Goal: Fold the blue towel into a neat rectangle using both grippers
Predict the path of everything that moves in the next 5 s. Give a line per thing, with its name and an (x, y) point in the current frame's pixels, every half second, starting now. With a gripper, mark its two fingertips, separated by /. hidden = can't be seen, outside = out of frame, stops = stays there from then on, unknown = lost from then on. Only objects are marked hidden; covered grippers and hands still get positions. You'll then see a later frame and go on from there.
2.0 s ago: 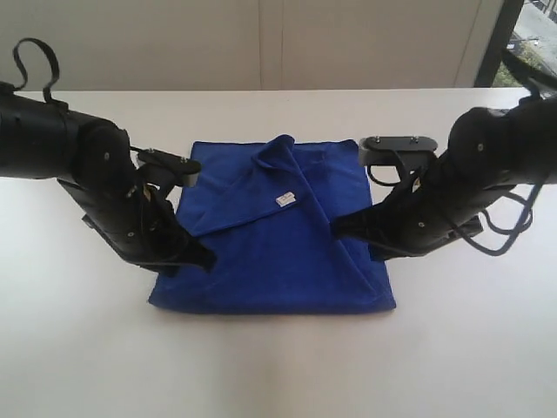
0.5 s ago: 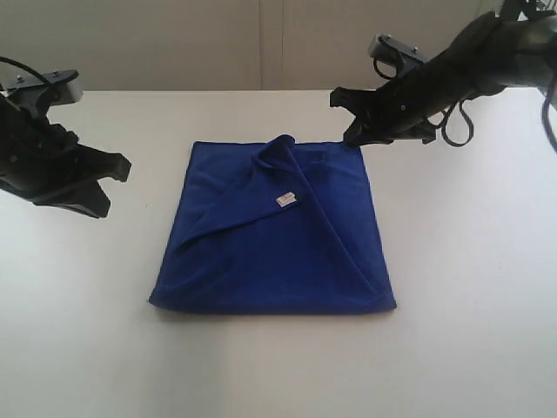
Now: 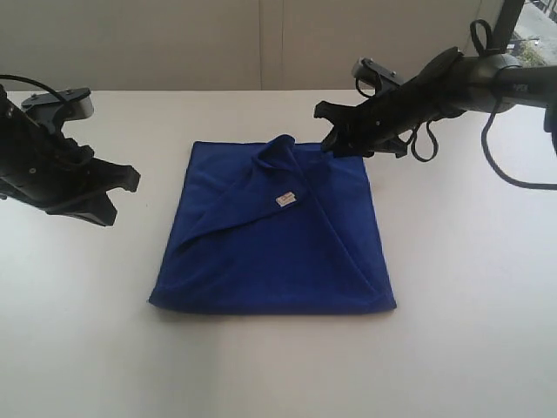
blue towel: (274, 231) (274, 231) (274, 230) (274, 231) (274, 231) (274, 231) (274, 231) (276, 226) (278, 217) stops
robot's left gripper: (110, 218)/(113, 217) (111, 220)/(114, 219) (148, 186)/(150, 185) (243, 167)/(245, 167) (291, 170)/(293, 172) (295, 185)/(306, 203) (297, 176)/(314, 203) (294, 169)/(307, 189) (305, 122)/(308, 124) (193, 45)/(197, 47) (275, 59)/(280, 59)
robot's right gripper: (321, 149)/(333, 155) (313, 157)/(320, 161) (319, 141)/(320, 141) (318, 140)/(319, 140) (318, 144)/(319, 144) (320, 146)/(320, 146) (319, 158)/(319, 159) (319, 162)/(319, 163) (327, 138)/(327, 138) (370, 110)/(371, 110) (375, 131)/(376, 131)

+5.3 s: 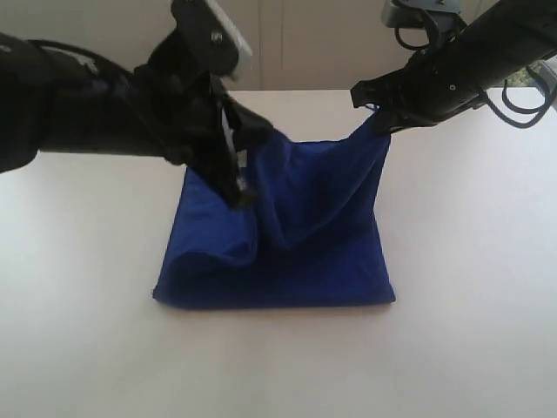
blue towel: (278, 223) (278, 220) (278, 223) (276, 220) (273, 217) (269, 232) (265, 255) (269, 265) (276, 260) (276, 250) (277, 254)
robot's left gripper: (263, 128)/(266, 131) (222, 111)/(226, 111) (208, 189)/(211, 192) (172, 174)/(176, 175) (135, 157)/(139, 157) (72, 171)/(77, 172) (43, 193)/(47, 195) (82, 197)/(87, 198) (126, 195)/(131, 196) (120, 152)/(124, 153) (143, 162)/(147, 162)
robot's right gripper: (375, 130)/(376, 130) (374, 130)/(375, 130) (363, 131)/(364, 131) (371, 116)/(372, 116) (408, 120)/(409, 119) (434, 173)/(435, 173) (477, 213)/(478, 212) (439, 201)/(441, 201) (406, 189)/(408, 189) (419, 157)/(420, 157) (397, 173)/(398, 173)

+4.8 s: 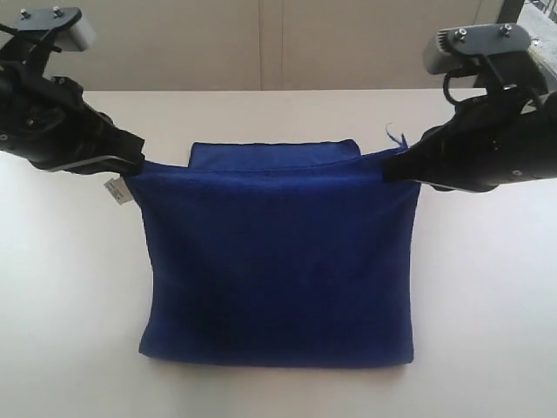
blue towel: (277, 254) (277, 253) (277, 237) (277, 223) (275, 211) (275, 208) (272, 210) (271, 217) stops
robot's left gripper: (135, 163)/(140, 163) (149, 158)/(153, 158) (158, 123)/(162, 123) (175, 116)/(179, 115) (175, 100)/(179, 99) (185, 90)/(188, 90) (182, 110)/(186, 110) (182, 127)/(186, 127) (189, 125)/(192, 124) (181, 125)/(201, 122) (150, 127)/(170, 124)
robot's right gripper: (403, 170)/(404, 170) (395, 168)/(396, 167) (393, 133)/(394, 133) (375, 125)/(376, 125) (375, 111)/(376, 111) (365, 111)/(366, 111) (355, 123)/(356, 123) (355, 135)/(356, 135) (357, 137)/(358, 137) (351, 138)/(367, 136) (369, 115)/(392, 118)

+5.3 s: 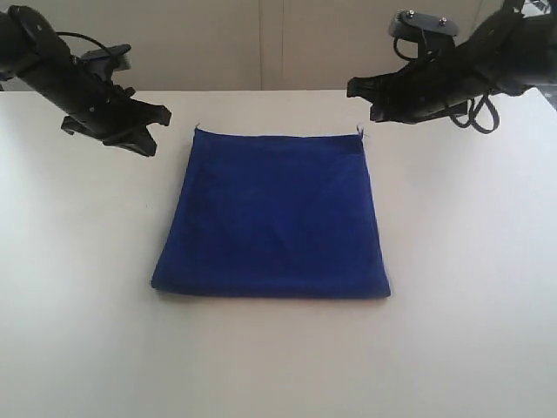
blue towel: (274, 219) (274, 219) (274, 219) (274, 219) (273, 222) (274, 223) (274, 223) (274, 223) (274, 223) (273, 224) (267, 234)
robot's left gripper: (153, 152)/(156, 152) (146, 169)/(149, 169) (178, 237)/(181, 237) (173, 271)/(176, 271) (171, 281)/(174, 281) (175, 261)/(178, 261) (163, 248)/(165, 250) (169, 261)/(166, 294) (174, 279)/(171, 312) (176, 295)/(176, 299) (169, 305)/(168, 309)
robot's right gripper: (370, 119)/(370, 119) (367, 181)/(367, 181) (359, 236)/(359, 236) (364, 272)/(364, 272) (375, 276)/(376, 276) (375, 241)/(375, 241) (396, 239)/(396, 239) (391, 300)/(386, 267) (390, 315)/(384, 283) (386, 305)/(384, 293) (388, 293)/(386, 286)

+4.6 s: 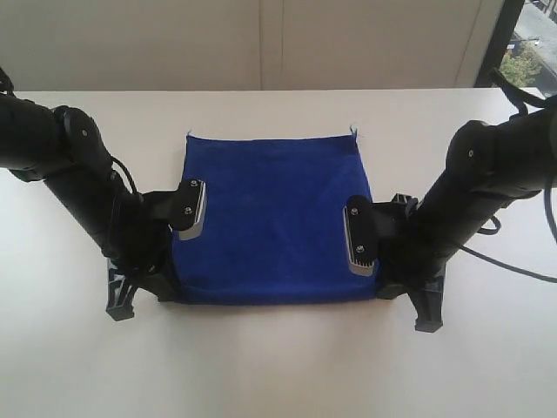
blue towel: (273, 224) (265, 237) (262, 264) (261, 252) (267, 228) (265, 215) stops
robot's left gripper: (176, 295)/(176, 299) (164, 310)/(163, 314) (137, 344)/(134, 348) (146, 284)/(145, 288) (171, 189)/(173, 192) (171, 162)/(172, 166) (169, 180)/(171, 183) (165, 172)/(176, 191) (160, 192)/(162, 193) (105, 155)/(108, 154) (150, 199)/(153, 198)
robot's right gripper: (386, 303)/(384, 294) (391, 297)/(389, 290) (395, 328)/(393, 324) (373, 256)/(373, 253) (365, 161)/(366, 158) (357, 158)/(358, 155) (356, 168)/(357, 165) (350, 178)/(365, 144) (371, 145)/(372, 144) (390, 186)/(390, 186) (382, 220)/(382, 220)

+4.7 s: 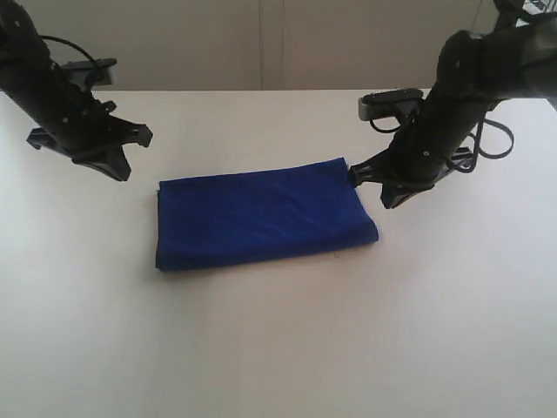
robot's left gripper: (127, 176)/(130, 176) (158, 207)/(160, 206) (172, 197)/(175, 197) (173, 188)/(175, 188) (173, 186)/(175, 186) (170, 185)/(172, 185) (141, 169)/(143, 169) (172, 217)/(175, 216) (172, 245)/(174, 245) (162, 184)/(165, 184) (55, 158)/(58, 158)
robot's right gripper: (385, 205)/(385, 205) (379, 220)/(380, 220) (377, 232)/(377, 232) (375, 243)/(375, 243) (373, 248)/(373, 248) (377, 244)/(377, 244) (368, 207)/(368, 207) (357, 228)/(357, 228) (355, 240)/(355, 240) (366, 180)/(366, 180) (454, 137)/(454, 137)

